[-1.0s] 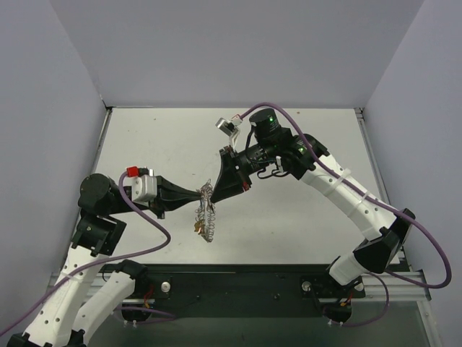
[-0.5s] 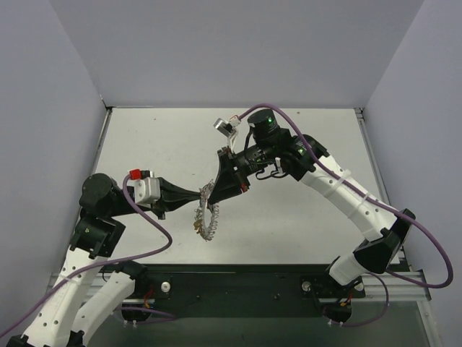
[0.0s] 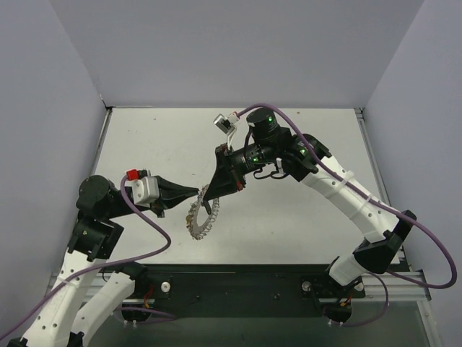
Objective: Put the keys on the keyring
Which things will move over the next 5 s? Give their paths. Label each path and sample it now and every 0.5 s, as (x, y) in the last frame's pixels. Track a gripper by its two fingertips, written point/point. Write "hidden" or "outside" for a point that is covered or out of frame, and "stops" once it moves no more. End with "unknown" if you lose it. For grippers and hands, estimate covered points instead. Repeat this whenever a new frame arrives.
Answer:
metal disc with keyrings: (203, 213) (200, 209) (197, 207) (197, 204) (200, 196) (208, 189) (209, 186) (203, 183) (201, 197) (199, 215) (199, 220)
black-headed key: (207, 205) (203, 200) (200, 197) (196, 194) (195, 187) (201, 182) (203, 179) (198, 180) (194, 187) (193, 195) (193, 197)
robot's left gripper: (199, 189)/(199, 189) (194, 187)/(194, 187) (192, 186)/(192, 186) (191, 184)/(191, 184) (194, 180)/(194, 180) (200, 177)/(200, 177) (200, 173)/(200, 173) (197, 170)/(197, 170) (196, 175)/(196, 175) stops
robot's right gripper: (204, 199)/(205, 197) (203, 193)/(203, 192) (199, 192)/(200, 192) (195, 188)/(197, 188) (198, 177)/(199, 177) (201, 172)/(202, 173) (201, 171)/(203, 172) (197, 172)/(199, 172) (193, 172)/(195, 173) (192, 173)/(195, 173) (200, 177)/(212, 176)

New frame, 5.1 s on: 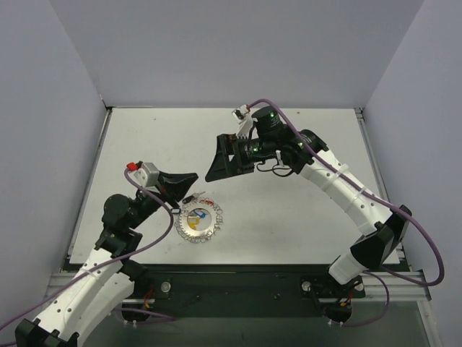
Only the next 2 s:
robot's left gripper: (197, 174)/(197, 174) (168, 162)/(184, 163) (153, 175)/(169, 167) (151, 178)/(167, 171) (151, 167)/(168, 162)
robot's right gripper: (206, 178)/(222, 175) (212, 182)/(232, 177) (194, 182)/(208, 178) (188, 196)/(200, 192) (207, 184)/(232, 177)

